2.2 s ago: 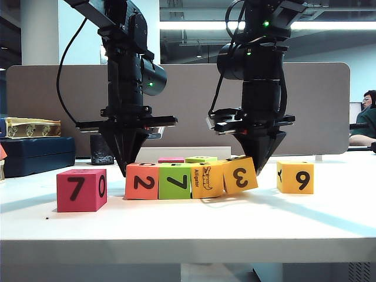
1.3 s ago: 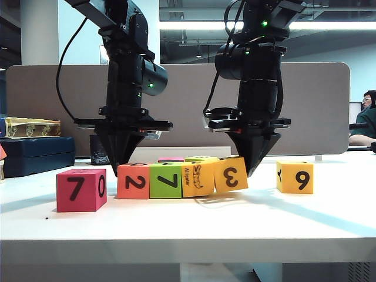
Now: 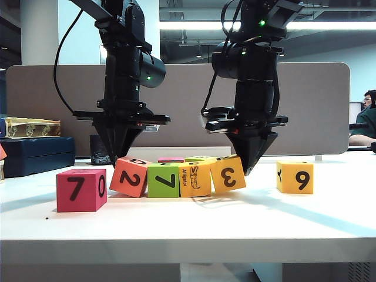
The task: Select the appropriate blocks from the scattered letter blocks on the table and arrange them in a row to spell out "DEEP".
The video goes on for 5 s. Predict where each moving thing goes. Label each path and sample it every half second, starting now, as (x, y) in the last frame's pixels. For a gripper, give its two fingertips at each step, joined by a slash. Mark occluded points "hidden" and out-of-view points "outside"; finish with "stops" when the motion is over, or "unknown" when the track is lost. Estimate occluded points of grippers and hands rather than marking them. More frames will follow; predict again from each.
robot's left gripper: (118, 170)/(120, 170) (121, 171)/(124, 171) (112, 174)/(126, 174) (112, 173)/(119, 174) (115, 173)/(116, 173) (110, 172)/(111, 172) (115, 173)/(117, 173) (118, 173)/(120, 174) (105, 170)/(107, 170) (111, 120)/(113, 120) (124, 12)/(125, 11)
robot's right gripper: (241, 180)/(242, 180) (244, 180)/(244, 180) (244, 182)/(252, 180) (241, 182)/(248, 180) (240, 180)/(241, 180) (249, 178)/(250, 177) (253, 180)/(254, 180) (249, 182)/(250, 182) (258, 177)/(259, 177) (240, 123)/(241, 123) (232, 45)/(232, 45)

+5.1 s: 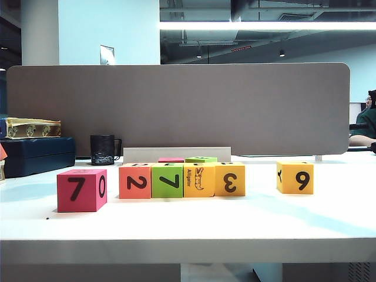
robot's right gripper: (229, 23)/(230, 23) outside outside outside outside outside outside outside outside outside outside

